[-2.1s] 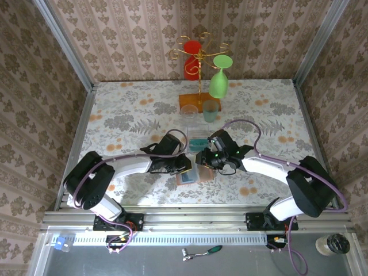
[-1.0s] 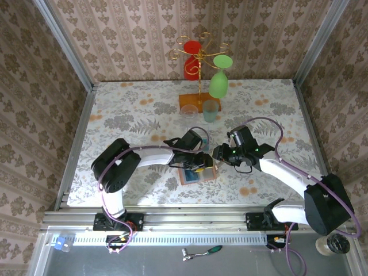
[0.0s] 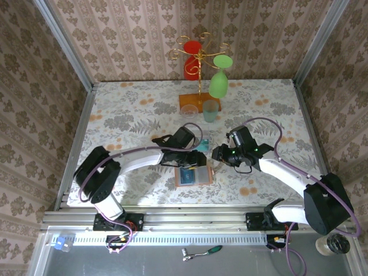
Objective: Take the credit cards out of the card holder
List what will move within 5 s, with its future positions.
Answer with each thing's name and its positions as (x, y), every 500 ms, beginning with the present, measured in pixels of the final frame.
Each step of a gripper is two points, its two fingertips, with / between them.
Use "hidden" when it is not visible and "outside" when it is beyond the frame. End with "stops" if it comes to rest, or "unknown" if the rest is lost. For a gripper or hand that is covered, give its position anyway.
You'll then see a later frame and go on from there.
robot's left gripper: (197, 166)/(205, 164) (177, 168)/(181, 167) (178, 173)/(181, 172) (178, 173)/(180, 172) (178, 173)/(182, 172) (179, 174)/(181, 174) (179, 174)/(181, 174) (179, 174)/(181, 173) (181, 169)/(183, 169) (183, 172)/(183, 172) (183, 173)/(183, 173)
robot's right gripper: (213, 156)/(218, 158) (199, 162)/(204, 163) (192, 169)/(197, 170) (189, 170)/(194, 172) (188, 171)/(193, 172) (187, 170)/(192, 172) (188, 171)/(193, 172) (190, 171)/(195, 172) (190, 168)/(195, 170) (193, 169)/(198, 170) (193, 170)/(197, 172)

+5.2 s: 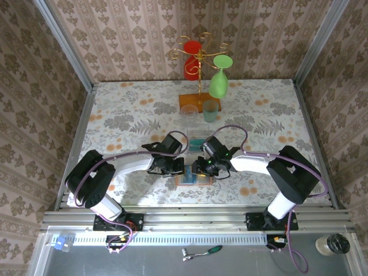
bright blue credit card: (190, 174) (190, 174) (191, 174) (193, 173) (198, 173) (199, 172) (198, 172) (199, 171) (200, 166) (201, 156) (202, 142)
robot's left gripper: (182, 173)/(183, 173) (183, 173)/(183, 173) (183, 173)/(183, 173) (183, 173)/(183, 173) (183, 173)/(183, 173) (183, 172)/(183, 172) (183, 173)/(183, 173) (183, 172)/(183, 172) (181, 169)/(183, 169) (176, 170)/(178, 169) (172, 171)/(174, 171)
robot's right gripper: (193, 171)/(197, 173) (192, 171)/(195, 172) (193, 172)/(195, 172) (196, 170)/(197, 170) (202, 170)/(202, 170) (202, 169)/(202, 169) (198, 170)/(200, 170) (200, 170)/(200, 170) (203, 166)/(203, 166) (204, 159)/(204, 159) (206, 133)/(206, 133)

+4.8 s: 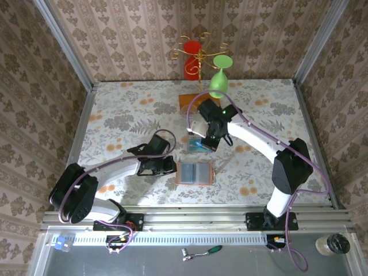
bright blue credit card: (204, 147) (200, 136) (198, 132) (199, 138) stops
robot's right gripper: (206, 145)/(206, 145) (202, 129)/(202, 129) (198, 130)/(198, 130) (200, 136)/(200, 136) (199, 138)/(199, 136) (200, 131)/(201, 127) (200, 146)/(202, 144) (199, 158)/(202, 158) (197, 162)/(201, 162) (192, 164)/(196, 165) (186, 170)/(191, 171)

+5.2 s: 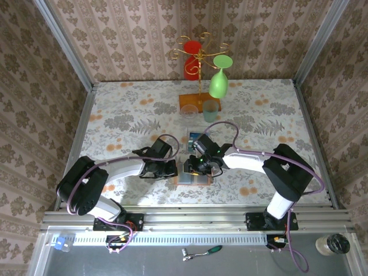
robot's left gripper: (175, 175)/(176, 174) (175, 175)/(176, 174) (175, 175)/(176, 175) (175, 175)/(176, 175) (176, 171)/(178, 170) (180, 170)/(183, 169) (184, 170)/(188, 168) (187, 169)/(190, 168) (195, 170)/(199, 169) (200, 170)/(207, 168) (195, 163)/(201, 161)
robot's right gripper: (185, 171)/(190, 172) (184, 173)/(189, 174) (188, 173)/(192, 174) (189, 174)/(194, 175) (191, 175)/(196, 176) (191, 174)/(195, 176) (191, 174)/(195, 175) (193, 165)/(197, 167) (202, 162)/(207, 164) (207, 161)/(211, 163) (206, 163)/(211, 165)

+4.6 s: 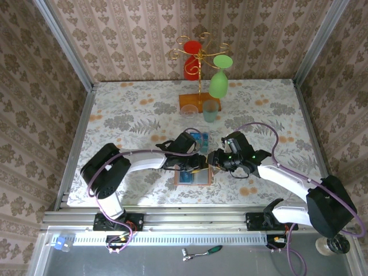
robot's left gripper: (200, 169)/(208, 167) (191, 161)/(197, 159) (178, 170)/(183, 168) (178, 171)/(183, 169) (178, 171)/(182, 170) (181, 170)/(182, 169) (182, 171)/(182, 171) stops
robot's right gripper: (207, 161)/(212, 163) (205, 165)/(210, 167) (194, 169)/(198, 170) (190, 170)/(195, 171) (190, 171)/(194, 172) stops

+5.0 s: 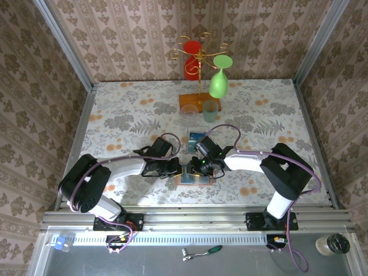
robot's right gripper: (188, 172)/(192, 173) (191, 173)/(195, 173) (191, 172)/(195, 173) (189, 171)/(194, 172) (189, 171)/(193, 172) (186, 172)/(190, 172) (189, 172)/(193, 173) (190, 172)/(194, 172) (192, 169)/(196, 170) (195, 169)/(199, 170) (197, 171)/(201, 172)

